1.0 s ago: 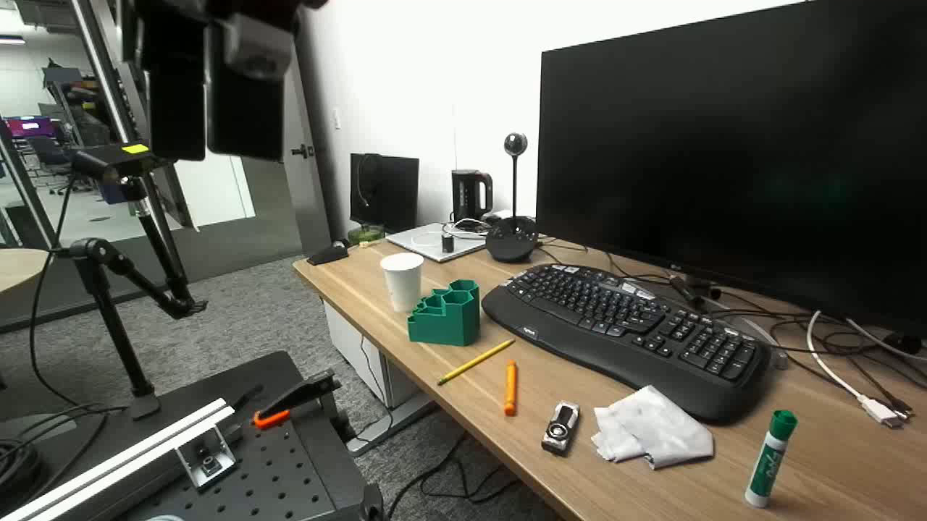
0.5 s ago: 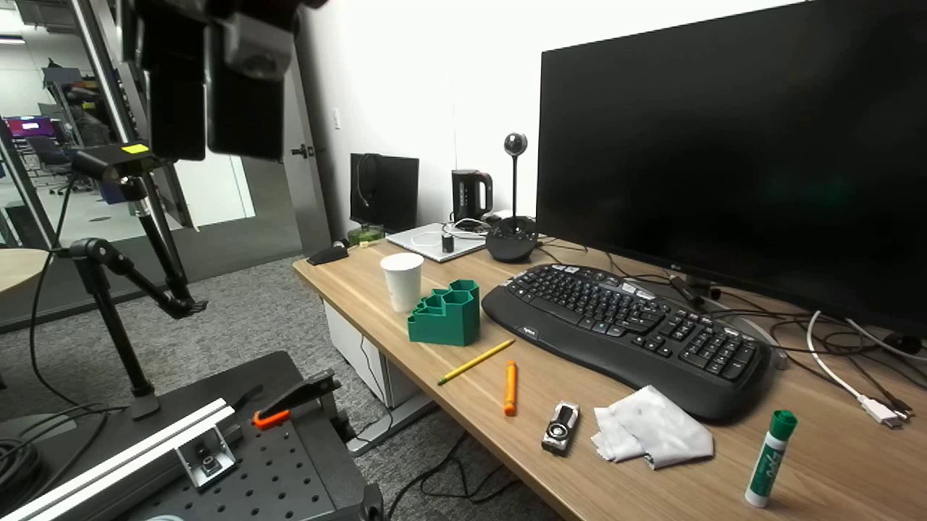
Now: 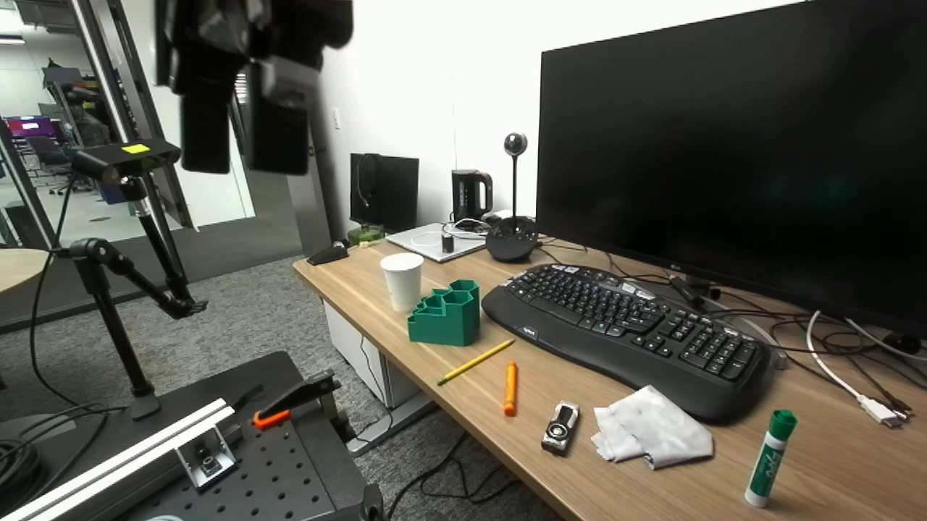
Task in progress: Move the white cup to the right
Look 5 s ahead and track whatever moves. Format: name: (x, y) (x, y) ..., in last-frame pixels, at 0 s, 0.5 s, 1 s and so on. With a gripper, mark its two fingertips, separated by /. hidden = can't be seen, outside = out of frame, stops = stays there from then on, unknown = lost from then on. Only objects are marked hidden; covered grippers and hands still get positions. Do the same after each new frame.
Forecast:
white paper cup: (403, 281) (403, 281) (403, 281) (403, 281) (403, 281) (403, 281) (399, 281) (374, 278) (401, 260) (528, 309) (631, 387)
gripper: (271, 169)/(204, 172) (376, 219)/(328, 217) (384, 268)/(359, 252) (390, 291)/(370, 269) (401, 285)/(384, 263) (411, 288)/(399, 267) (407, 287)/(402, 280) (380, 280)/(380, 280) (397, 260)/(397, 260) (548, 289)/(547, 289) (663, 395)/(661, 394)

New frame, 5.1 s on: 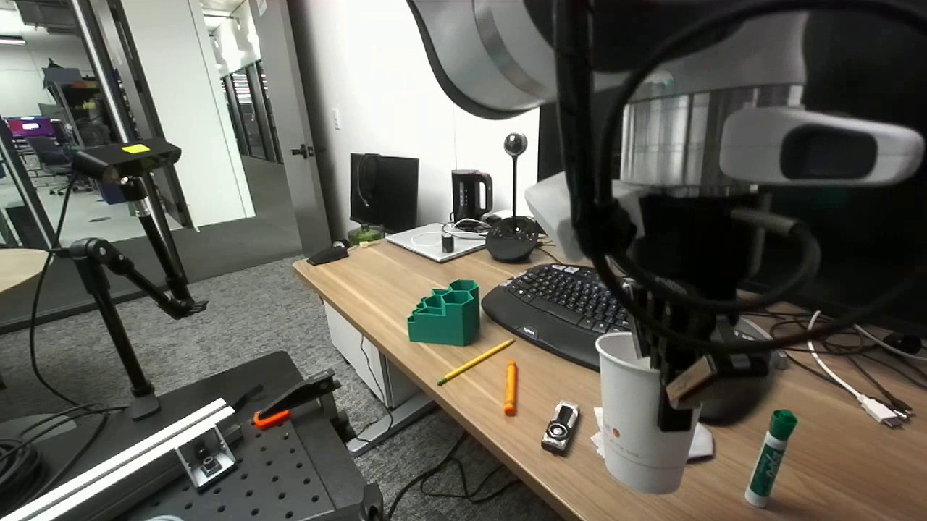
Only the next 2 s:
white paper cup: (649, 412) (691, 480) (692, 493) (664, 495) (705, 502)
gripper: (673, 426)/(672, 424) (716, 516)/(715, 513) (716, 520)/(705, 504) outside/(640, 476) outside/(639, 439)

